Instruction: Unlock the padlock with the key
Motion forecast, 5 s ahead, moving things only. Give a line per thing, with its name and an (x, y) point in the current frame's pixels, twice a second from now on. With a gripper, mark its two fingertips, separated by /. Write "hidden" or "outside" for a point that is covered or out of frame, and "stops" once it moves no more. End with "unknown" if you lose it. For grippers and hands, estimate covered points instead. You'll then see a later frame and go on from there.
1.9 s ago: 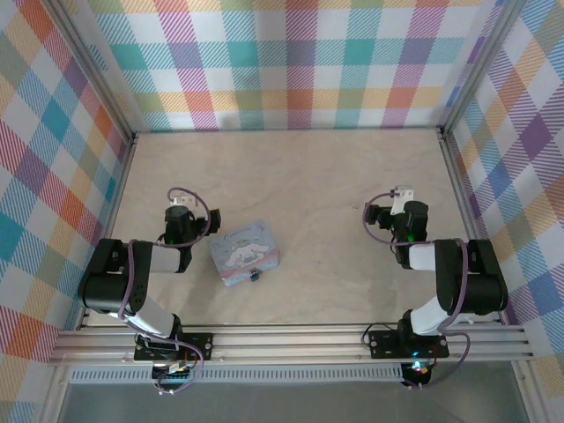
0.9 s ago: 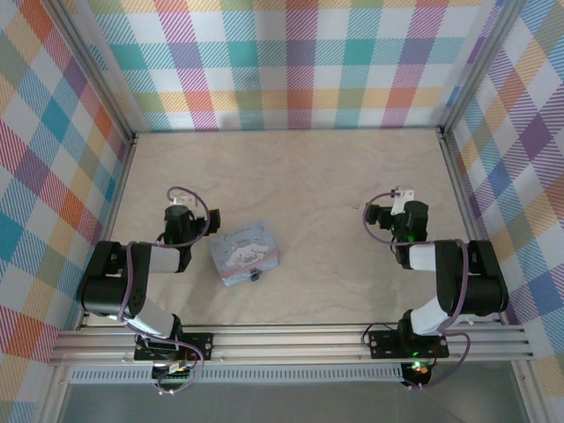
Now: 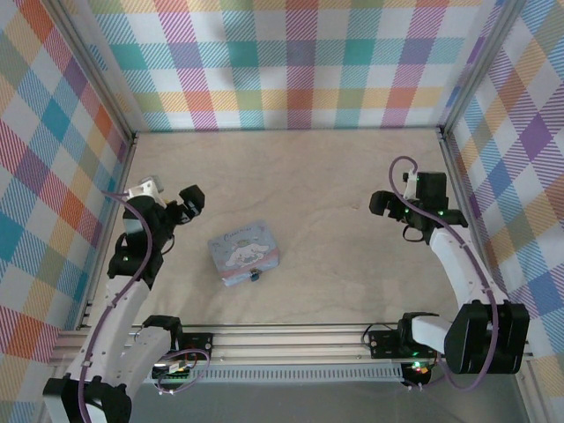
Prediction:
small silver key: (356, 207) hidden hidden hidden (356, 207) (357, 207) hidden hidden (316, 179) (307, 181) (298, 183)
robot's left gripper: (168, 201)/(195, 188) (202, 212)/(224, 200) (228, 216)/(251, 205) (230, 212)/(253, 201) (230, 212)/(254, 201) (230, 211)/(253, 201) (229, 211)/(252, 200) (236, 212)/(256, 196) (259, 203)/(272, 183) (283, 186)/(292, 171) (294, 180)/(299, 171)
robot's right gripper: (376, 201)/(405, 208) (366, 210)/(388, 216) (356, 204)/(374, 206) (353, 206)/(364, 206) (353, 206)/(359, 206) (355, 206)/(358, 206) (358, 207)/(358, 207) (356, 204)/(356, 204) (330, 185)/(330, 185) (311, 183)/(311, 183) (301, 185)/(301, 185)

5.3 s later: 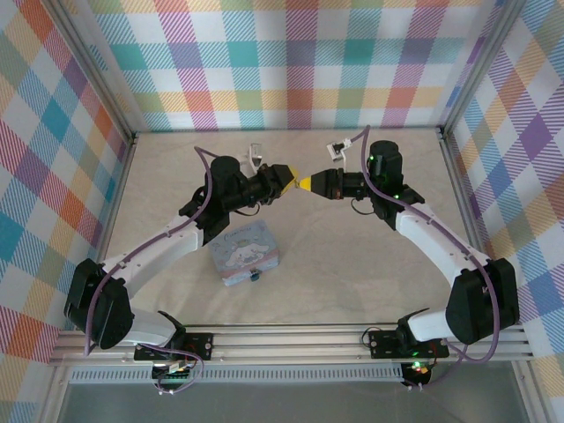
small silver key: (296, 183) (293, 187) (291, 186) (290, 185) (292, 186) (305, 200) (313, 207) (316, 210) (318, 212) (317, 217) (312, 218)
light blue cartoon tin box: (244, 253) (244, 253) (244, 253) (244, 253) (244, 253) (244, 253) (244, 253) (257, 245) (275, 235) (290, 217) (296, 207)
small blue padlock: (255, 276) (255, 276) (255, 276) (255, 276) (255, 276) (255, 276) (255, 276) (264, 269) (278, 259) (289, 240) (293, 230)
robot's left gripper: (296, 176)/(298, 174) (294, 178)/(294, 178) (292, 176)/(292, 176) (291, 176)/(292, 175) (290, 175)/(291, 174) (249, 192)/(272, 183) (189, 249)/(216, 230) (209, 257)/(231, 240) (238, 239)/(257, 229) (265, 204)/(286, 197) (261, 186)/(288, 183)
robot's right gripper: (301, 185)/(301, 185) (302, 186)/(304, 186) (294, 190)/(296, 191) (291, 192)/(292, 193) (293, 191)/(293, 191) (305, 205)/(305, 205) (317, 214)/(317, 214) (318, 214)/(318, 214) (319, 217)/(320, 217) (320, 228)/(320, 228) (316, 226)/(316, 226)

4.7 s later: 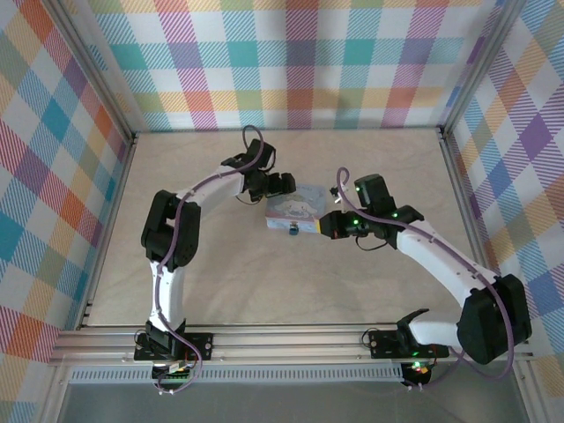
small silver key: (316, 219) (310, 217) (304, 205) (304, 200) (305, 201) (306, 202) (306, 202) (307, 202) (307, 202) (307, 202) (311, 199)
robot's left gripper: (268, 195)/(291, 190) (246, 183)/(275, 180) (243, 227)/(267, 225) (271, 238)/(292, 237) (285, 231)/(303, 231) (287, 231)/(302, 232) (290, 229)/(305, 231) (292, 229)/(305, 231) (294, 229)/(305, 230) stops
robot's right gripper: (318, 227)/(318, 227) (312, 224)/(312, 224) (307, 212)/(307, 212) (306, 206)/(306, 206) (307, 208)/(307, 208) (307, 209)/(307, 209) (308, 209)/(308, 209) stops

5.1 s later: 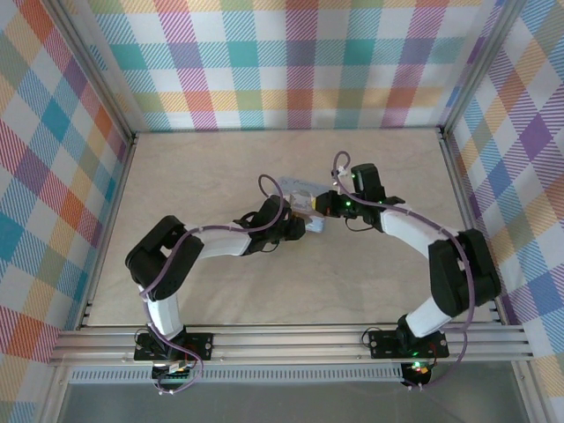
small silver key: (312, 198) (322, 219) (316, 243) (315, 245) (313, 244) (312, 240) stops
robot's right gripper: (313, 205)/(313, 205) (323, 222)/(323, 222) (318, 247)/(318, 247) (317, 249)/(317, 249) (315, 247)/(315, 247) (313, 243)/(313, 243) stops

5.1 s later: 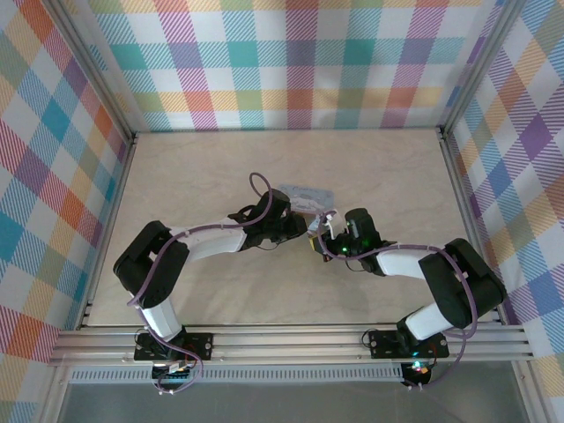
robot's left gripper: (301, 230)/(305, 228) (300, 231)/(305, 229) (299, 232)/(304, 231) (300, 230)/(304, 229) (300, 228)/(304, 226) (302, 231)/(306, 230) (304, 238)/(310, 235) (301, 238)/(309, 235) (288, 235)/(302, 229) (288, 241)/(300, 232) (296, 241)/(305, 230)

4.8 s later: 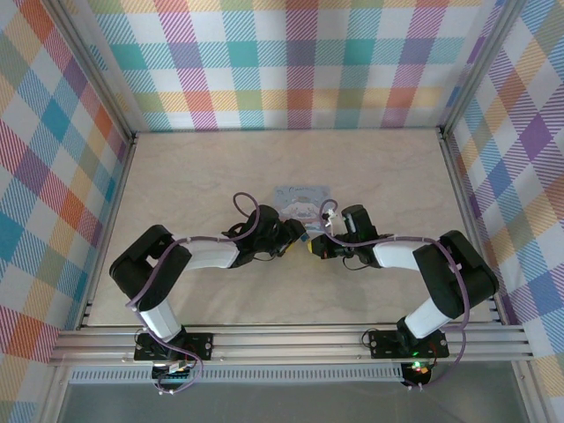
robot's left gripper: (294, 241)/(304, 231) (298, 241)/(306, 230) (300, 239)/(306, 230) (303, 238)/(306, 231) (305, 233)/(306, 231) stops
robot's right gripper: (309, 247)/(309, 247) (309, 248)/(309, 248) (308, 247)/(308, 247) (307, 246)/(307, 246) (308, 242)/(309, 242) (312, 237)/(320, 239) (327, 218)/(352, 215) (329, 213)/(358, 200) (321, 231)/(341, 204) (320, 249)/(330, 217) (317, 262)/(320, 234)

